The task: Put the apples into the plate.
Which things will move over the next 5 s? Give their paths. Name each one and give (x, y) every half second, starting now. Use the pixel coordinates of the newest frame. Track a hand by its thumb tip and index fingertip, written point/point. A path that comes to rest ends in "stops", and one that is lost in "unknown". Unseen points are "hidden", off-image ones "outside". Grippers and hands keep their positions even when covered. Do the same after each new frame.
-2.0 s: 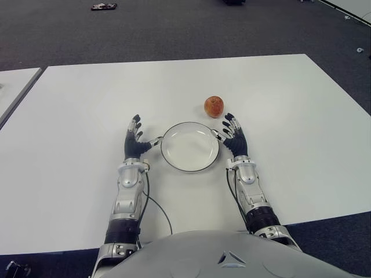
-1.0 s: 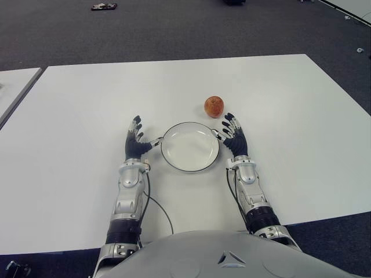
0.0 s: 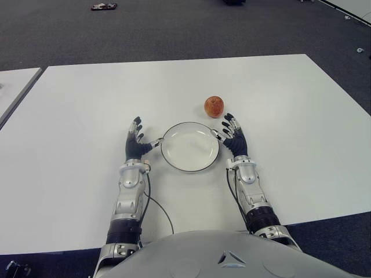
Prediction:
right robot hand: (212, 131)/(228, 114) (227, 100)/(253, 79) (242, 69)/(278, 44) (232, 51)/(270, 26) (216, 38)/(253, 11) (200, 29)/(235, 0) (191, 57)/(210, 19) (191, 78)/(206, 48) (195, 93)/(209, 65) (200, 104)/(211, 79) (202, 110)/(213, 86)

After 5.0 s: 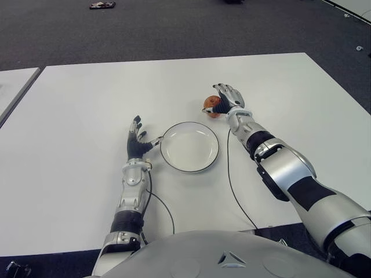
right robot hand: (202, 110)/(213, 86) (205, 118)/(216, 94) (205, 120)/(215, 95) (204, 121)/(213, 95) (202, 122)/(209, 96) (203, 119)/(208, 97) (203, 118)/(209, 98) (203, 119)/(209, 99) (204, 119)/(209, 99) (205, 117)/(211, 99) (206, 116)/(214, 97)

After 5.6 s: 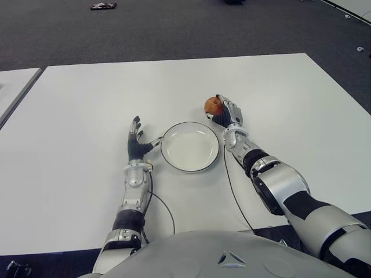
red apple: (214, 107) (218, 92) (221, 77) (224, 65) (211, 65) (203, 81) (196, 101) (190, 119) (188, 129) (188, 135) (189, 136)
right robot hand: (207, 114)/(217, 96) (209, 98)/(223, 80) (211, 82)/(228, 63) (213, 70)/(233, 51) (200, 73)/(219, 50) (194, 92)/(206, 65) (190, 114)/(195, 85) (187, 133)/(186, 103) (187, 144)/(183, 114) (187, 148)/(181, 120) (188, 149)/(181, 122)

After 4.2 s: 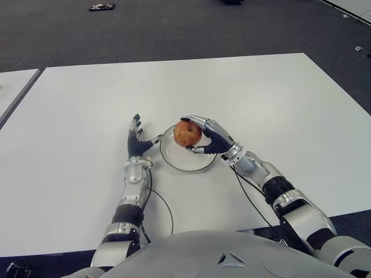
red apple: (188, 134) (189, 135) (190, 136) (187, 139) (183, 140) (181, 133) stops
right robot hand: (187, 148)/(181, 119) (188, 149)/(181, 121) (189, 150)/(181, 123) (189, 152)/(181, 122) (188, 153)/(180, 118) (188, 153)/(180, 118) (189, 149)/(181, 113) (196, 119)/(195, 81) (210, 93)/(222, 61) (222, 95)/(240, 72) (222, 104)/(241, 87)

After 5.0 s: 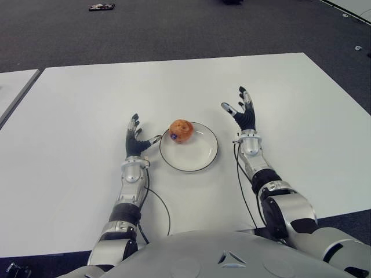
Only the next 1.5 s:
right robot hand: (222, 104)/(241, 87) (219, 114)/(237, 97) (216, 123)/(234, 107) (216, 125)/(233, 109)

